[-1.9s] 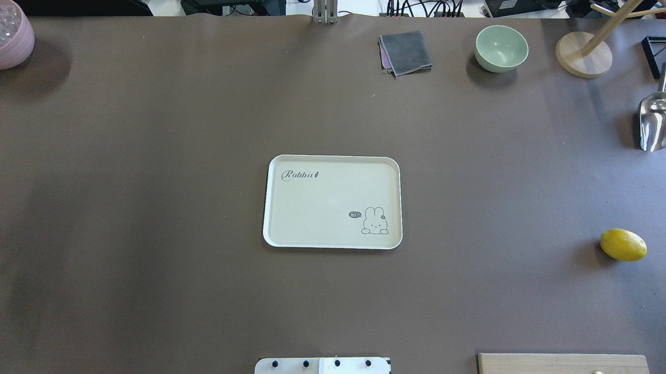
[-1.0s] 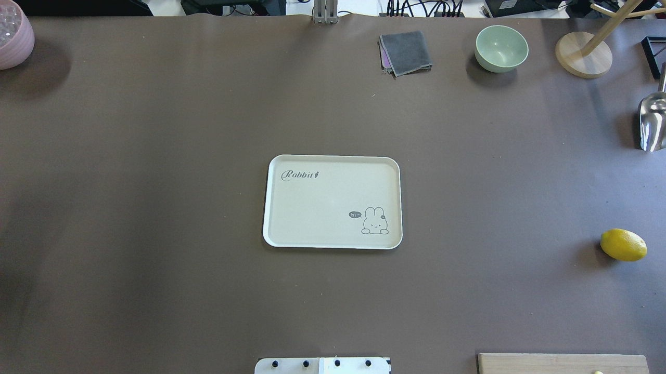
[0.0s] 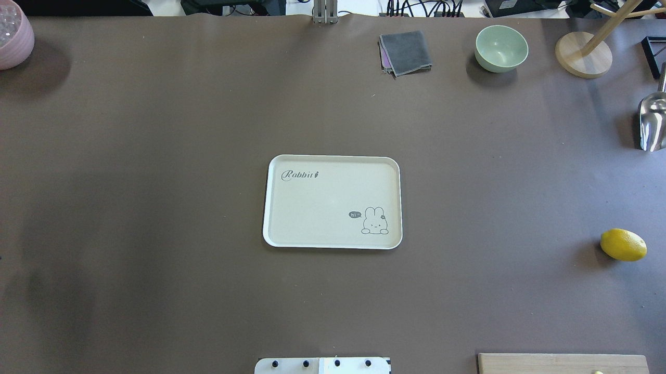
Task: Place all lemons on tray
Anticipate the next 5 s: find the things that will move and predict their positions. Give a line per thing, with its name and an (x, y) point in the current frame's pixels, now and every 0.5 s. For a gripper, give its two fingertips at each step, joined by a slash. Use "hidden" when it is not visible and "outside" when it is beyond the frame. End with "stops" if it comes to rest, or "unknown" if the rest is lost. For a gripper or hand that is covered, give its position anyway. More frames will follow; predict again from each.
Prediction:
green lime: hidden (76, 181) (187, 157) (261, 154) (291, 169) (319, 184) stops
robot's left gripper: outside/(1, 259) (71, 187)/(84, 188) (190, 134)/(206, 131) (276, 159)/(295, 158) (290, 176)/(315, 176) (285, 173)/(322, 173) (231, 154)/(271, 153) (183, 136)/(222, 139) (170, 131)/(209, 134) (97, 115)/(135, 125) (67, 114)/(104, 127)
robot's right gripper: outside outside outside outside outside outside outside (638, 194)/outside (622, 187)/(659, 168) (639, 217)/(664, 185) (633, 256)/(645, 220)

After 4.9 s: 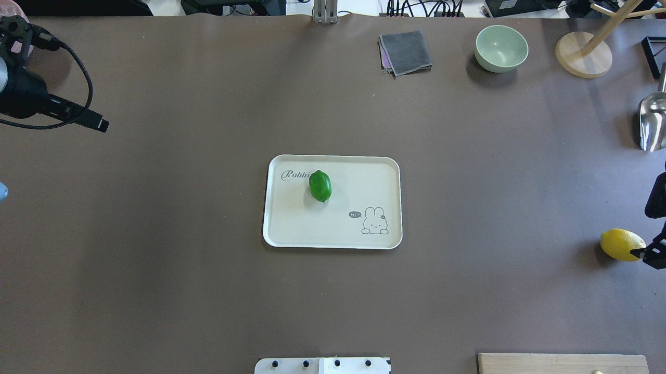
yellow lemon: (623, 245) (623, 245) (623, 245) (620, 243) (585, 233) (501, 227) (418, 221) (372, 209) (352, 212) stops
robot's left gripper: (68, 114)/(105, 127) (63, 116)/(101, 129) (58, 121)/(96, 134) (58, 121)/(96, 134) (58, 121)/(96, 134) (59, 123)/(97, 135) (60, 123)/(98, 135) (60, 123)/(98, 135) (60, 123)/(98, 135) (55, 121)/(93, 133) outside/(9, 101)
robot's right gripper: (634, 253)/(648, 217) (627, 264)/(638, 228) (623, 264)/(634, 230) (622, 262)/(631, 238) (591, 249)/(605, 230) (492, 242)/(513, 234) (400, 238)/(426, 234) (344, 222)/(370, 220) (341, 204)/(380, 203) (373, 164)/(413, 164) (470, 134)/(509, 129)

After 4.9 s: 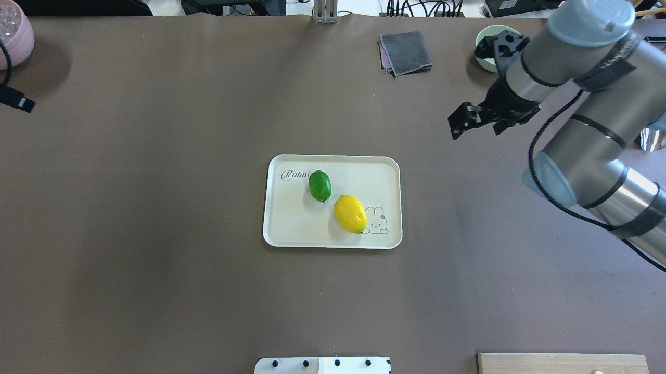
robot's left gripper: outside/(29, 106) outside outside outside outside outside outside outside outside outside outside
robot's right gripper: (454, 137)/(493, 132) (603, 125)/(640, 114) outside outside outside outside outside outside outside outside outside

